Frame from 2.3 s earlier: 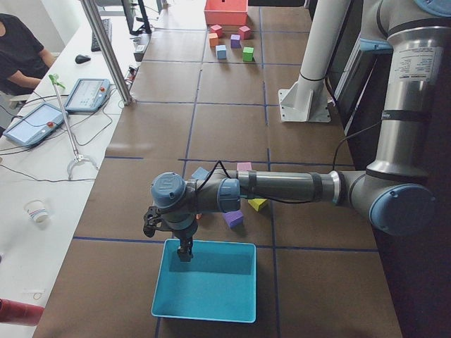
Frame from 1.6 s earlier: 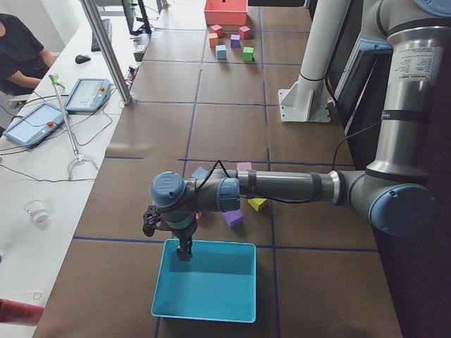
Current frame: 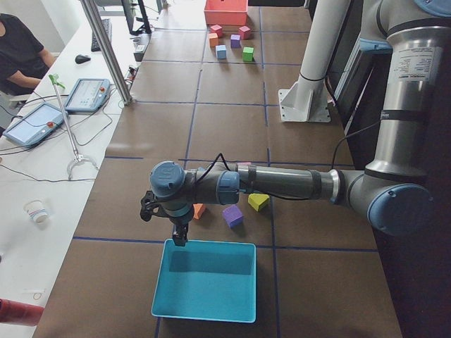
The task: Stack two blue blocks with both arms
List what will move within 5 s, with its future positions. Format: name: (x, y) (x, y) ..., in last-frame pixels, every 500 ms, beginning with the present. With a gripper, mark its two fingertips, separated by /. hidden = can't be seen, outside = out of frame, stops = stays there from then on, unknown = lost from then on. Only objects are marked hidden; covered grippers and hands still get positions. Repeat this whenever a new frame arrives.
light blue block: (221, 52) (221, 52) (221, 52) (221, 52) (221, 52) (221, 52) (221, 52) (219, 56) (217, 63) (218, 74) (220, 85)
robot's left gripper: (186, 241)/(191, 215) (178, 230)/(186, 206) (177, 225)/(185, 201) stops
robot's right gripper: (223, 3)/outside (220, 3)/outside (220, 24)/(221, 19) (223, 46)/(223, 40) (224, 52)/(223, 46) (224, 55)/(223, 48) (224, 55)/(222, 50) (218, 51)/(218, 47) (217, 62)/(217, 57) (221, 89)/(223, 84) (223, 101)/(225, 95)

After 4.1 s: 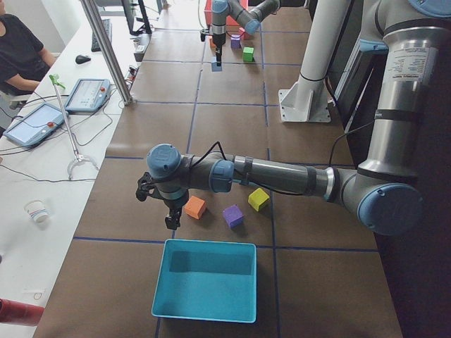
light blue block: (216, 64) (218, 76) (220, 88) (222, 99) stops
robot's left gripper: (178, 225)/(186, 201) (179, 226)/(187, 202) (180, 223)/(187, 199) (181, 220)/(188, 196) (180, 219)/(188, 195) (177, 213)/(185, 189) (177, 182)/(185, 161) (185, 174)/(196, 158) (191, 179)/(202, 163) (194, 183)/(205, 168) (198, 183)/(208, 168)
robot's right gripper: (218, 66)/(218, 62) (222, 93)/(223, 88) (223, 101)/(225, 95) (224, 103)/(226, 97) (223, 105)/(226, 97) (222, 100)/(225, 91) (221, 83)/(225, 74) (216, 63)/(219, 54) (211, 50)/(213, 41) (207, 43)/(210, 35) (205, 39)/(208, 31)

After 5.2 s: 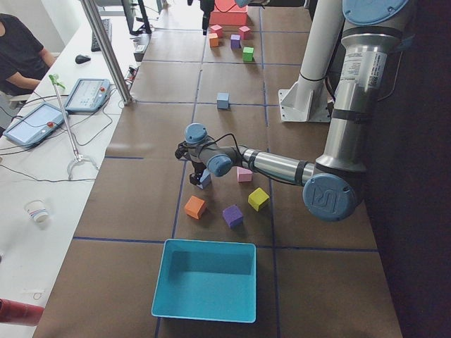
light blue block: (202, 178) (199, 168) (197, 158) (195, 148) (198, 115) (207, 93) (214, 87) (217, 88) stops
robot's left gripper: (199, 184)/(210, 169) (200, 185)/(210, 171) (200, 178)/(207, 169) (194, 156)/(200, 148) (196, 119)/(200, 111) (208, 94)/(209, 86) (214, 89)/(215, 82) (219, 91)/(220, 85) stops
robot's right gripper: (205, 37)/(207, 29) (203, 31)/(205, 23) (203, 27)/(203, 19) (206, 18)/(204, 11) (212, 8)/(210, 2) (214, 8)/(212, 2) stops

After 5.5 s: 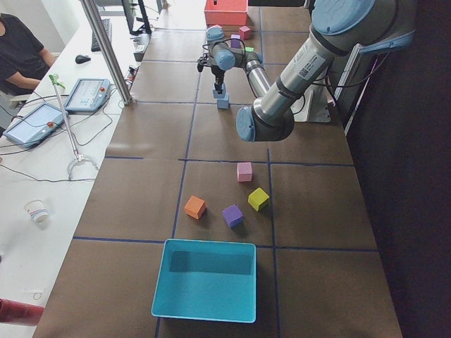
robot's left gripper: (220, 94)/(222, 87) (222, 95)/(223, 88) (223, 95)/(225, 89) (225, 96)/(227, 90) (226, 96)/(227, 89) (226, 96)/(228, 89) (224, 96)/(227, 85) (214, 92)/(217, 79) (206, 115)/(212, 101) (187, 169)/(197, 153) (192, 235)/(200, 211)
robot's right gripper: (215, 7)/(214, 2) (215, 7)/(214, 2) (215, 7)/(214, 2) (215, 7)/(214, 2) (215, 6)/(214, 1) (215, 6)/(213, 1) (215, 6)/(213, 1) (216, 7)/(215, 2) (222, 9)/(221, 4) stops

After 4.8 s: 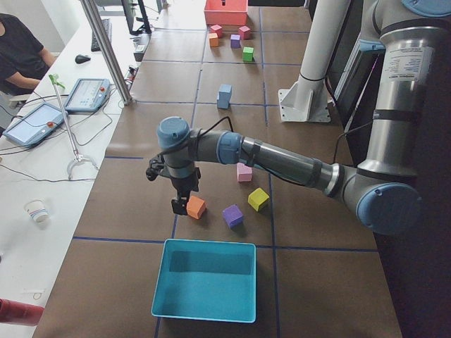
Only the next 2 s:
robot's left gripper: (186, 214)/(196, 193) (200, 251)/(206, 225) (200, 254)/(206, 228) (195, 258)/(200, 232) (195, 254)/(200, 228)

